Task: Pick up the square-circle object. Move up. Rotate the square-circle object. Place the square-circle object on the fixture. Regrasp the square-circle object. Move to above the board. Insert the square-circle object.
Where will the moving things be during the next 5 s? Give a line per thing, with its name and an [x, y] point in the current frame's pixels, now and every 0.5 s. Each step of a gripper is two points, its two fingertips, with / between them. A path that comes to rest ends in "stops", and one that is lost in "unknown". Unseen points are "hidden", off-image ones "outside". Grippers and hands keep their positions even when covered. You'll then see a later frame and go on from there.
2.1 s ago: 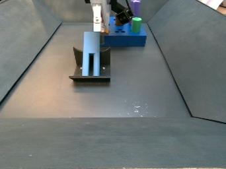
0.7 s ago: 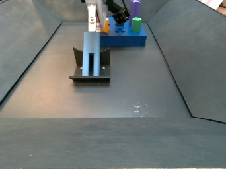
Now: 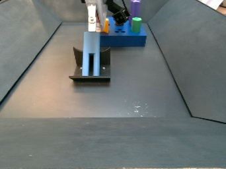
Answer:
light blue two-pronged square-circle object: [91, 53] [91, 53] [91, 53] [91, 52] [95, 47] [105, 36] [119, 21] [132, 10] [139, 13] [135, 18] [137, 18]
gripper: [97, 43]/[94, 34] [97, 43]/[94, 34] [97, 43]/[94, 34] [97, 43]/[94, 34] [100, 38]/[98, 33] [111, 28]/[111, 20] [123, 12]/[125, 2] [138, 1]/outside [143, 2]/outside [142, 2]/outside outside/[142, 0]

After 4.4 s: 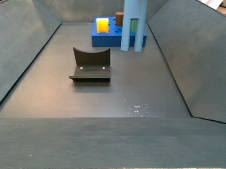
light blue two-pronged square-circle object: [135, 18] [137, 18] [139, 18] [141, 18] [142, 18] [143, 18] [143, 18] [141, 32] [139, 47] stops
gripper: [142, 2]/outside [144, 0]/outside outside/[142, 0] outside/[142, 1] outside/[140, 0] outside/[140, 0] [154, 1]/[140, 1] [150, 23]/[137, 23] [147, 37]/[135, 37] [147, 37]/[135, 37] [153, 37]/[130, 37]

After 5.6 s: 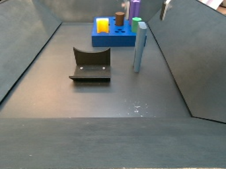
gripper: [159, 20]/[129, 20] [159, 15]/[131, 16] [156, 14]/[133, 18] [152, 13]/[137, 19] [148, 12]/[143, 20] [143, 11]/[149, 21] [138, 12]/[154, 21] [134, 12]/[158, 20] [131, 13]/[161, 19] [130, 15]/[161, 17] [131, 19]/[161, 20]

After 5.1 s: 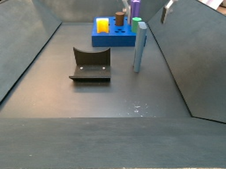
light blue two-pronged square-circle object: [139, 47] [139, 47] [142, 37] [145, 28] [147, 16] [143, 5] [137, 3] hidden hidden hidden hidden
gripper: [130, 23]/[160, 23] [129, 37]/[156, 37] [137, 37]/[149, 37] [139, 20]/[153, 20] [142, 0]/outside outside outside outside outside outside outside

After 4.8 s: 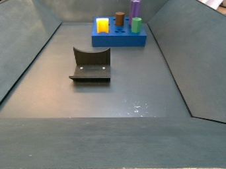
light blue two-pronged square-circle object: hidden hidden hidden hidden hidden [131, 0] [132, 1] [132, 1] [132, 2] [132, 4] [133, 5]

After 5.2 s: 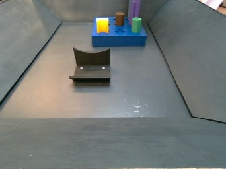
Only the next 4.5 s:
light blue two-pronged square-circle object: [133, 5] [132, 5] [132, 5] [132, 5] [132, 5] [132, 5] [132, 7] [131, 8] [129, 11] [128, 11]
blue board with pegs: [119, 32] [119, 32] [119, 32] [119, 32] [119, 32] [119, 32] [118, 32] [118, 32] [116, 31] [114, 31]
gripper: outside outside outside outside outside outside outside outside/[130, 1] [127, 0]/[127, 2] [125, 1]/[126, 4]

